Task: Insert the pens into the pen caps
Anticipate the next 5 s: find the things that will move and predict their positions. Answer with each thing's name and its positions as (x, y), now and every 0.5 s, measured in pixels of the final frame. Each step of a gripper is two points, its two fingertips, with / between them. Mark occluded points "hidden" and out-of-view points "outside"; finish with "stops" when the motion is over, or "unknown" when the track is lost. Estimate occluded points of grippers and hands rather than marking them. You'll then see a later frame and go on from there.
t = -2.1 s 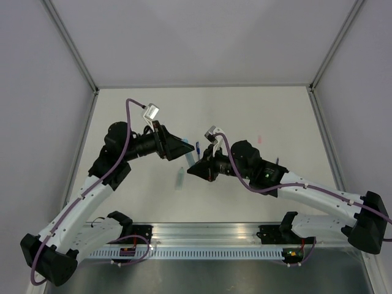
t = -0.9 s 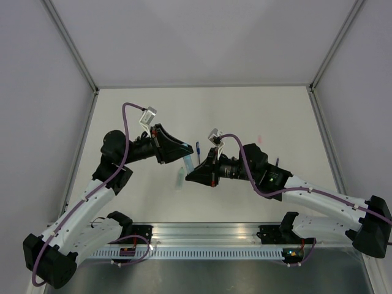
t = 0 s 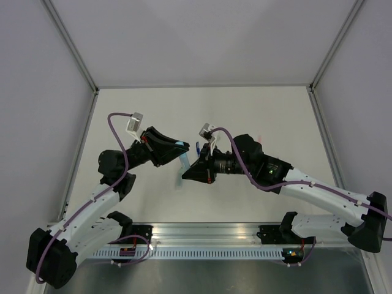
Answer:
light blue highlighter: (184, 158) (185, 156) (192, 153) (196, 152) (190, 155) (187, 158) stops
robot's left gripper: (190, 146)/(189, 148) (190, 145)/(190, 147) (196, 145)/(196, 147) (211, 146)/(213, 147) (193, 145)/(196, 145) (188, 152)/(190, 152) (184, 153)/(192, 152) (176, 155)/(184, 155) (176, 173)/(185, 174) (175, 178)/(184, 179) (179, 178)/(182, 178)
robot's right gripper: (184, 172)/(184, 172) (187, 170)/(187, 170) (190, 169)/(190, 168) (203, 162)/(210, 153) (219, 162)/(230, 155) (221, 160)/(233, 154) (221, 162)/(232, 156) (218, 163)/(230, 157) stops

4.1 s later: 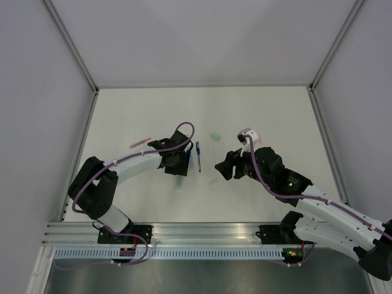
green highlighter: (180, 178) (181, 174) (182, 171) (182, 167) (187, 161) (190, 157) (190, 156) (201, 150) (227, 143) (258, 139) (268, 140)
robot's left gripper: (176, 173)/(186, 175) (175, 178)/(183, 180) (179, 178)/(182, 178) (181, 170)/(184, 170) (190, 159)/(193, 159) (189, 157)/(192, 157) (189, 157)/(192, 157) (187, 157)/(198, 156) (192, 148)/(207, 150) (210, 121)/(223, 130) (218, 130)/(220, 142)
robot's right gripper: (216, 165)/(227, 159) (216, 165)/(228, 159) (216, 165)/(227, 159) (211, 167)/(222, 163) (198, 175)/(208, 168) (188, 167)/(199, 160) (186, 166)/(193, 162) (193, 164)/(193, 164) (233, 146)/(233, 146) (251, 146)/(251, 146) (262, 146)/(262, 146)

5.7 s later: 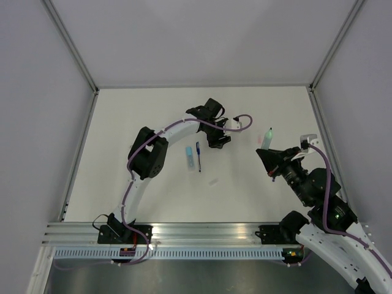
green highlighter: (266, 143) (264, 144) (264, 144) (265, 144) (267, 145) (268, 145) (269, 146) (271, 146) stops
robot's left gripper: (221, 138)/(222, 148) (219, 134)/(220, 145) (216, 127)/(218, 138) (213, 125)/(218, 135) (207, 121)/(218, 125) (208, 127)/(221, 124) (206, 131)/(217, 128) (206, 129)/(216, 126) (208, 133)/(216, 130) (205, 134)/(211, 132) (203, 134)/(212, 132)

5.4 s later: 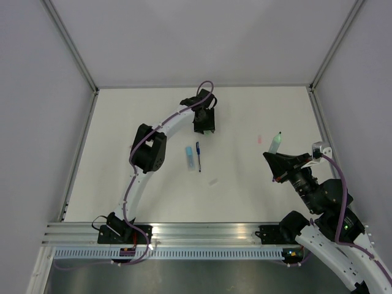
green highlighter: (274, 146) (274, 146) (274, 146) (274, 146) (272, 146) (248, 152) (228, 157) (224, 158) (222, 157) stops
green highlighter cap: (208, 131) (208, 131) (208, 131) (209, 131) (209, 132) (216, 132) (222, 132) (221, 133) (222, 133) (221, 137) (221, 142)
robot's left gripper: (204, 133)/(213, 132) (203, 130)/(211, 132) (207, 132)/(214, 134) (208, 131)/(213, 133) (210, 132)/(212, 133) (211, 141)/(213, 141) (223, 132)/(224, 132) (223, 130)/(223, 131) (224, 130)/(224, 131) (223, 136)/(223, 137) (223, 140)/(222, 142)
robot's right gripper: (267, 151)/(267, 151) (267, 151)/(267, 151) (267, 151)/(267, 151) (267, 151)/(267, 151) (266, 151)/(266, 151) (240, 155)/(240, 155) (224, 166)/(224, 166) (220, 167)/(220, 167) (218, 166)/(218, 166) stops

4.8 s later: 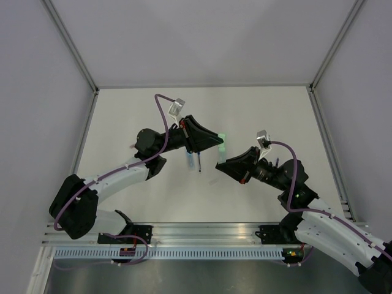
green highlighter: (222, 156) (222, 156) (222, 156) (221, 156) (219, 157) (219, 157) (218, 159) (213, 160) (207, 161) (205, 161) (209, 159)
green highlighter cap: (221, 140) (221, 144) (220, 139) (217, 141) (217, 144) (217, 146) (217, 147) (212, 149) (206, 150) stops
robot's left gripper: (223, 138)/(223, 139) (223, 142)/(222, 143) (222, 140)/(220, 149) (222, 139)/(223, 148) (223, 142)/(223, 151) (222, 146)/(223, 154) (222, 142)/(223, 147) (217, 152)/(218, 154) (211, 148)/(212, 150) (208, 147)/(209, 149) (209, 144)/(210, 146)
robot's right gripper: (217, 163)/(217, 163) (217, 165)/(217, 165) (217, 165)/(217, 165) (216, 166)/(216, 166) (215, 167)/(215, 167) (215, 168)/(215, 168) (213, 171)/(213, 171) (213, 177)/(213, 177) (205, 173)/(205, 173) (205, 170)/(205, 170) (210, 164)/(210, 164)

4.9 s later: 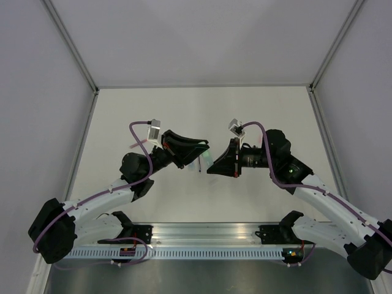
green highlighter: (208, 159) (217, 158) (218, 160) (214, 164) (211, 159) (204, 159) stops
green highlighter cap: (203, 148) (213, 147) (216, 149) (214, 153) (211, 150) (205, 150) (205, 150) (205, 150) (205, 150) (205, 150) hidden
thin purple pen: hidden (276, 170) (276, 170) (276, 170) (276, 170) (276, 170) (276, 170) (276, 170) (270, 169) (243, 163) (228, 164)
robot's left gripper: (209, 145)/(210, 147) (215, 137)/(216, 139) (220, 152)/(222, 153) (215, 150)/(217, 150) (212, 147)/(214, 147) (205, 145)/(214, 145) (204, 152)/(211, 155) (203, 164)/(209, 168) (201, 163)/(208, 167) (203, 162)/(210, 165) (224, 153)/(229, 155)
robot's right gripper: (209, 166)/(209, 166) (214, 161)/(214, 160) (226, 161)/(233, 157) (232, 161)/(240, 158) (234, 161)/(243, 158) (242, 155)/(253, 154) (276, 151)/(288, 157) (276, 169)/(283, 171) (273, 167)/(273, 167) (244, 161)/(244, 161) (225, 161)/(225, 161)

